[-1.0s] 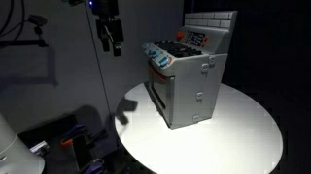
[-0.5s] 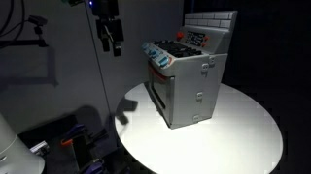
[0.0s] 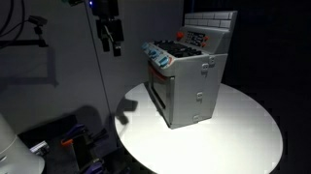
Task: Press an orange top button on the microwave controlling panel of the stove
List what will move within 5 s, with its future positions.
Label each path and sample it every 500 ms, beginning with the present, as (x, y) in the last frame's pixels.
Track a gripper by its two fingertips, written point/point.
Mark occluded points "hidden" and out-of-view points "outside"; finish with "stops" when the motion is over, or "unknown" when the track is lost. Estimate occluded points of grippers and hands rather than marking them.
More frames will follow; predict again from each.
black two-finger gripper: (106, 51)/(117, 56) (110, 49)/(121, 53) (113, 46)/(124, 50) (127, 39)/(139, 41) (144, 38)/(155, 40) (160, 39)/(170, 40) (168, 38)/(178, 40) (173, 37)/(183, 39) (181, 39)/(190, 40) (191, 37)/(199, 40) (197, 38)/(206, 40)

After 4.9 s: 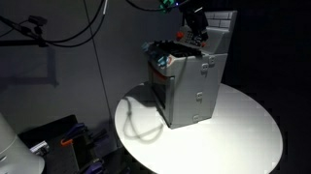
black two-finger gripper: (196, 38)/(205, 40) (199, 37)/(208, 40) (202, 40)/(210, 42) (202, 40)/(211, 43) (203, 40)/(212, 43) (204, 41)/(213, 43) (204, 39)/(212, 42) (203, 38)/(211, 41) (196, 34)/(204, 37) (176, 28)/(184, 30) (153, 20)/(161, 20)

